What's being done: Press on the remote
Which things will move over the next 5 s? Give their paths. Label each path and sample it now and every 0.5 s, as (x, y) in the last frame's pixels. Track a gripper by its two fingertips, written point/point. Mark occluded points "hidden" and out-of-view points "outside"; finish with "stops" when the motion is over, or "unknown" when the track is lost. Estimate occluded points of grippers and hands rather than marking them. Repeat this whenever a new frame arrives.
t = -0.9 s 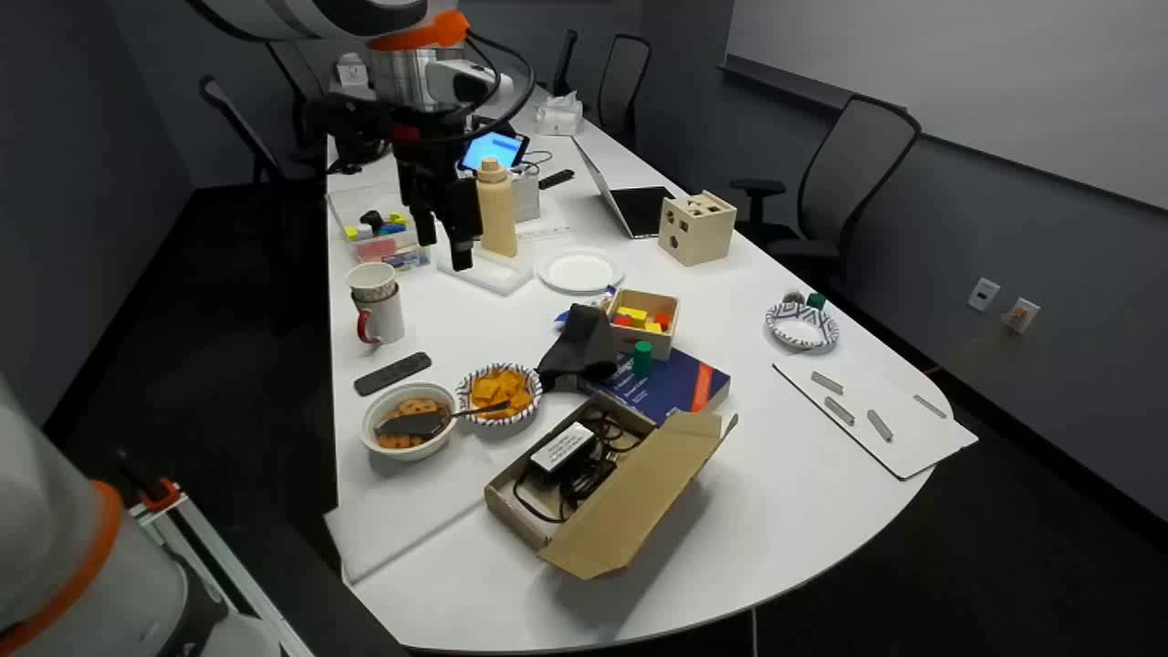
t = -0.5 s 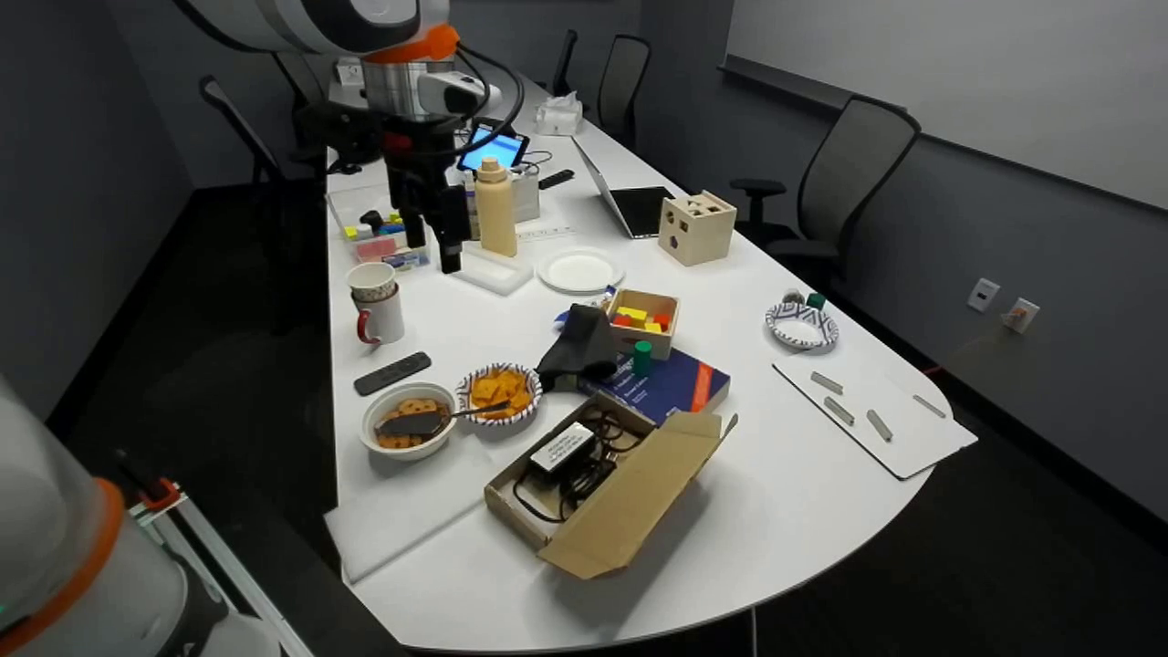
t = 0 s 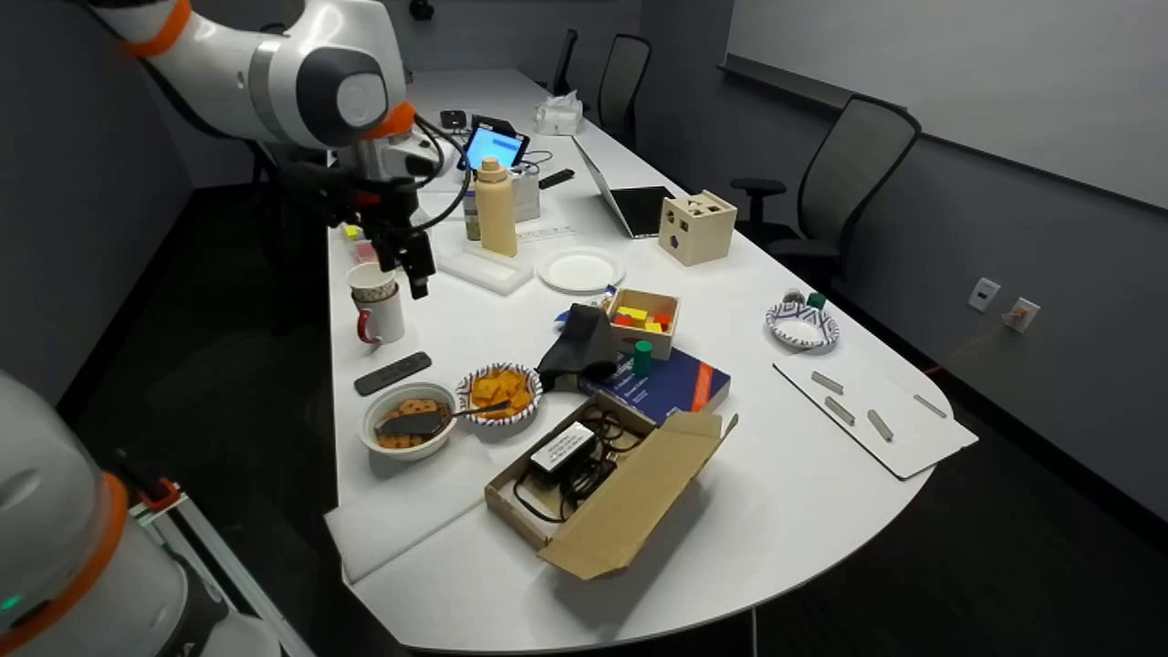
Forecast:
black remote control: (392, 374) (392, 374) (392, 374) (392, 374) (392, 374) (392, 374) (393, 374) (400, 374) (409, 374) stops
gripper: (421, 296)/(391, 272) (415, 347)/(385, 324) (419, 351)/(389, 330) (411, 352)/(391, 339) (406, 355)/(403, 353) (406, 362)/(406, 362) (410, 360)/(410, 360) (418, 362)/(417, 362) (427, 364)/(426, 364) stops

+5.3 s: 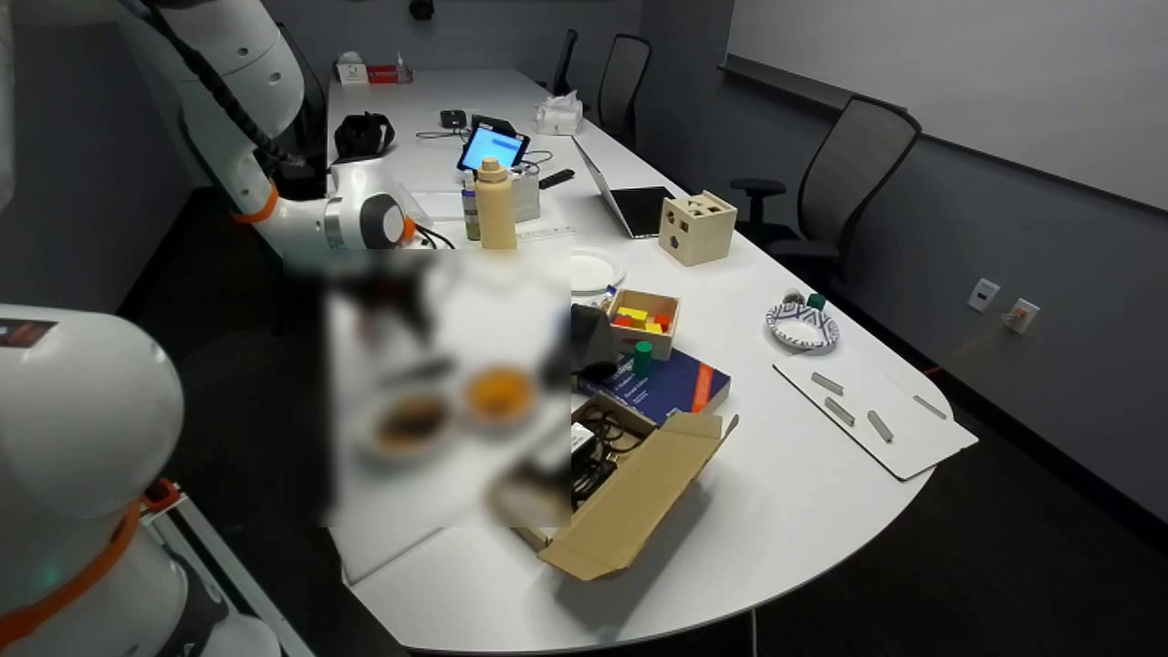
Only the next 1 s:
gripper: (428, 348)/(428, 348) (419, 314)/(407, 309) (417, 304)/(390, 294)

